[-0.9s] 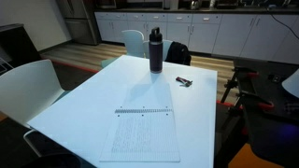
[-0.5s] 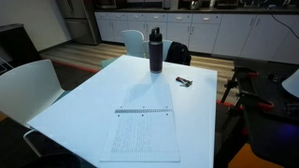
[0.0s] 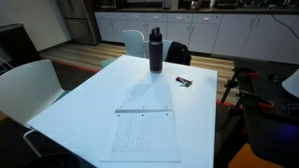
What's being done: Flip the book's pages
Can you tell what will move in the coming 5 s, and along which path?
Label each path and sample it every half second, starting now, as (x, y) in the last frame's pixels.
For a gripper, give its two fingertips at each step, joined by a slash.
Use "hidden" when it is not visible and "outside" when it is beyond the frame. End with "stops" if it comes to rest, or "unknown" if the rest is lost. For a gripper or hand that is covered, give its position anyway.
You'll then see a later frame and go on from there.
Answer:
gripper: outside (191, 12)/(188, 24) (187, 24)/(187, 40) (179, 59)/(184, 80) (173, 112)/(184, 139) (167, 115)/(176, 143) (154, 136)/(162, 164) (157, 145)/outside (155, 144)/outside (156, 139)/(159, 166) (156, 138)/(158, 163)

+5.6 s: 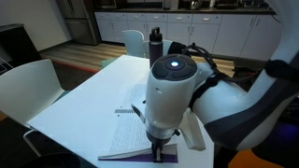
spiral notebook with purple cover: (143, 125) (141, 126) (143, 126) (145, 125) (148, 126) (149, 126) (147, 120) (155, 119) (158, 119) (158, 121) (158, 123)
gripper: (154, 144)/(154, 153) (152, 147)/(152, 147) (152, 129)/(152, 130) (158, 102)/(158, 102) (163, 102)/(163, 102) (162, 104)/(162, 104) (160, 88)/(160, 89) (165, 82)/(165, 82) (164, 79)/(162, 82) (160, 74)/(158, 82) (162, 73)/(163, 84)

